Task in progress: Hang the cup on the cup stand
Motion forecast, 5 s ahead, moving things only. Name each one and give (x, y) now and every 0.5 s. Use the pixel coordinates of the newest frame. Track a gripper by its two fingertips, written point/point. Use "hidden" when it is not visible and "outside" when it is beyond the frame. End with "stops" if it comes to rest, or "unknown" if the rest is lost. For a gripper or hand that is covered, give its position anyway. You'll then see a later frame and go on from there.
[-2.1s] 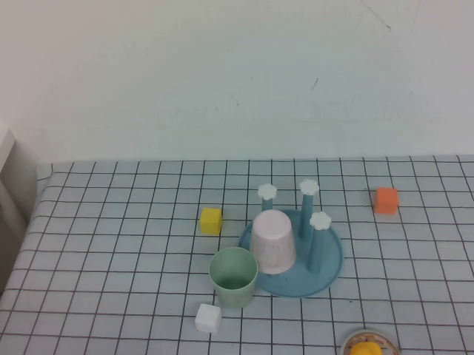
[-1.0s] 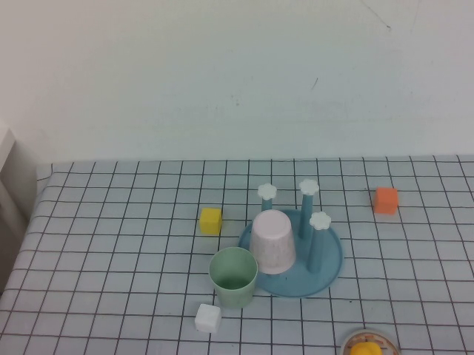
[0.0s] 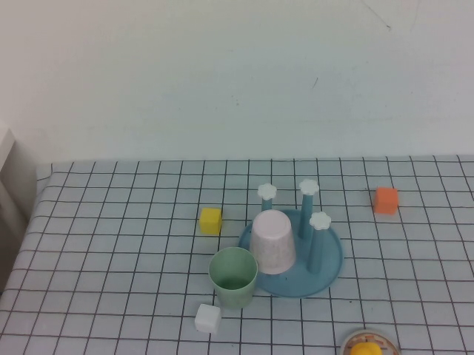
green cup: (233, 277) (233, 277) (233, 277) (233, 277) (233, 277) (234, 281) (240, 285) (236, 288) (225, 293) (306, 274) (394, 253)
robot's left gripper: outside outside (94, 253)/(94, 253) (190, 198)/(214, 208) (188, 245)/(215, 259) (214, 265)/(217, 267) (210, 273)/(226, 279) (224, 286)/(231, 289) (207, 285)/(207, 285) (272, 185)/(272, 185) (356, 234)/(356, 234)
robot's right gripper: outside outside outside outside outside outside outside outside outside (473, 315)/(473, 315) outside

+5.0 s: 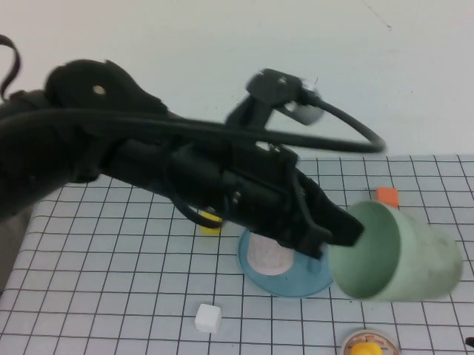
green cup: (394, 253) (376, 264) (252, 289) (237, 312) (243, 313) stops
robot's left gripper: (356, 234)/(356, 234) (342, 243)/(342, 243) (229, 270)/(230, 270) (229, 304)/(229, 305) (224, 281)/(241, 301) (159, 143)/(160, 143) (5, 118)/(5, 119) (12, 259)/(12, 259) (27, 330)/(27, 330) outside outside
robot's right gripper: outside (460, 322)/outside (458, 323)/outside (463, 346)/outside (464, 347)/outside outside outside outside outside outside outside

